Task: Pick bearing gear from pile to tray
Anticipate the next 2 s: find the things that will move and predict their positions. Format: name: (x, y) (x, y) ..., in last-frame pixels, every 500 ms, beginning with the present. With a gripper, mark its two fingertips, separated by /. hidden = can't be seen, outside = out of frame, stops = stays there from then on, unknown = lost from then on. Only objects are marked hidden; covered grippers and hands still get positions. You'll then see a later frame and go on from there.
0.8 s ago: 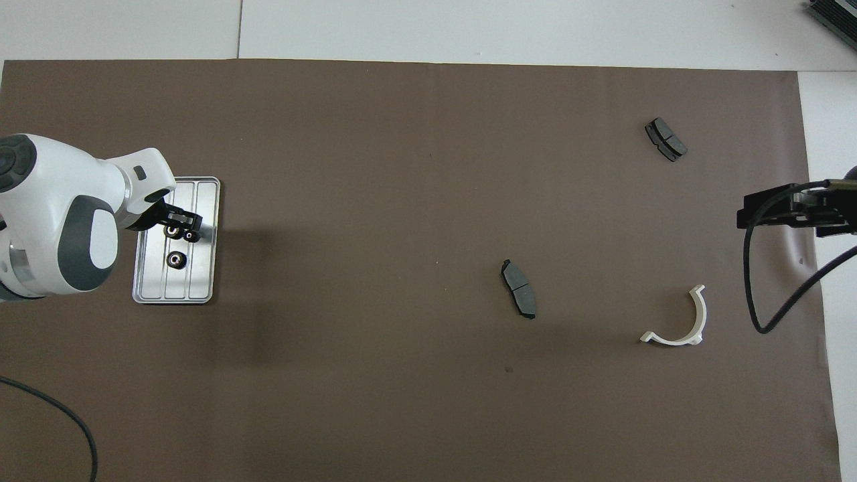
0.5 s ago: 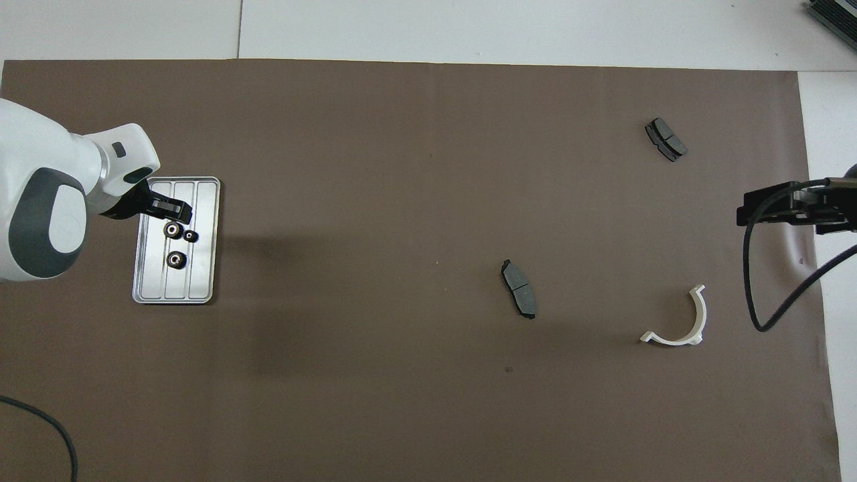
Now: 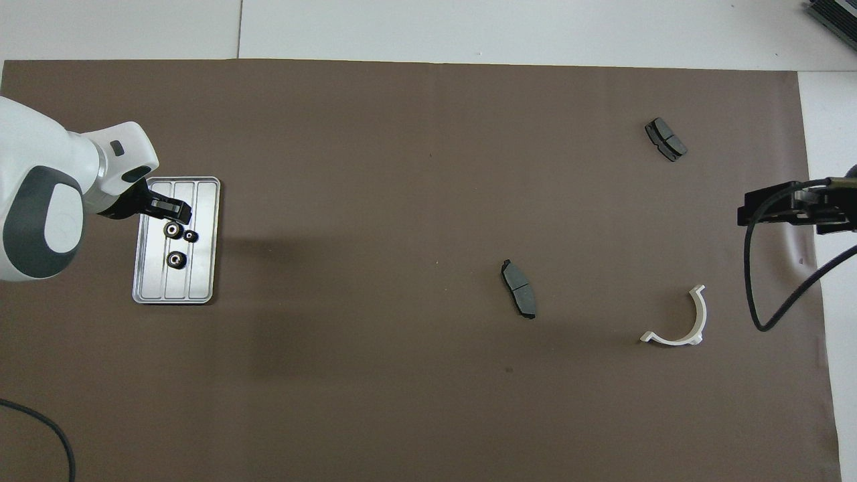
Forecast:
robot's left gripper: (172, 222)/(137, 213) (137, 251)/(70, 234) (120, 249)/(48, 233) (103, 243)/(29, 234) (76, 242)/(0, 237)

